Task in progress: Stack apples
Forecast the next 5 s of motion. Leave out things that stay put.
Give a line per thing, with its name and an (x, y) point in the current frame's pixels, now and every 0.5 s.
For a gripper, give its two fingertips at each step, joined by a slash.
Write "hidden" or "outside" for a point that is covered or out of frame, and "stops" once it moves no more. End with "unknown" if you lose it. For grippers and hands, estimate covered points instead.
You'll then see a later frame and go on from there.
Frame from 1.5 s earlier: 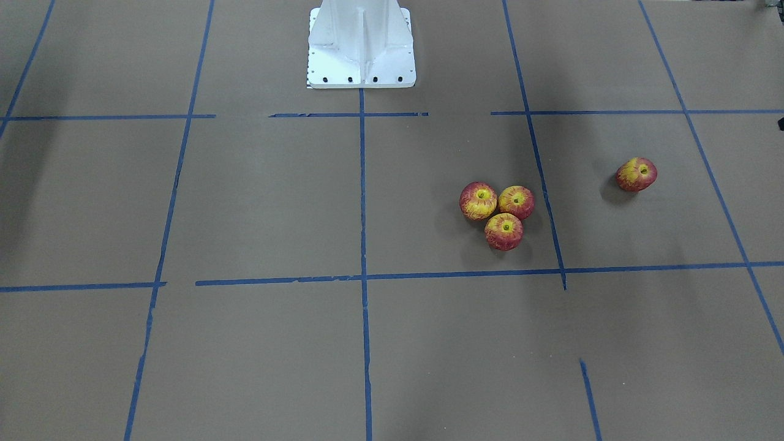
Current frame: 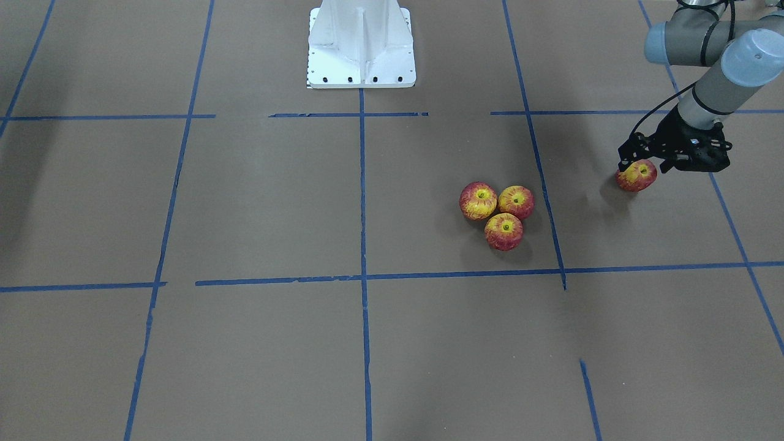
red-yellow apple: (636, 174) (635, 174) (634, 174) (627, 173) (599, 168) (570, 173) (540, 183) (513, 192) stops
robot's left gripper: (657, 172)/(619, 170) (661, 176)/(623, 176) (655, 177)/(617, 177) (641, 178)/(609, 177) (616, 170)/(586, 166) (561, 181)/(529, 179) (531, 192)/(498, 192) (522, 197)/(489, 196) stops

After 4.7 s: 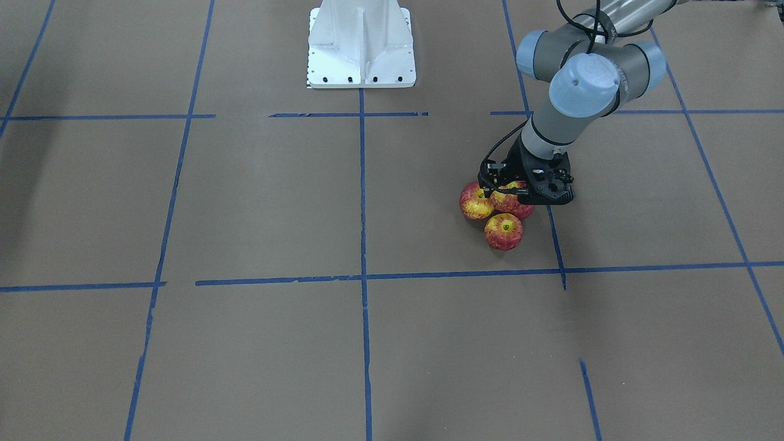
robot's left gripper: (518, 197)/(486, 197) (519, 197)/(486, 197) (526, 195)/(484, 195) (537, 186)/(493, 185) (594, 172)/(547, 174) (697, 156)/(647, 153) outside/(745, 125) outside/(782, 108) outside outside outside

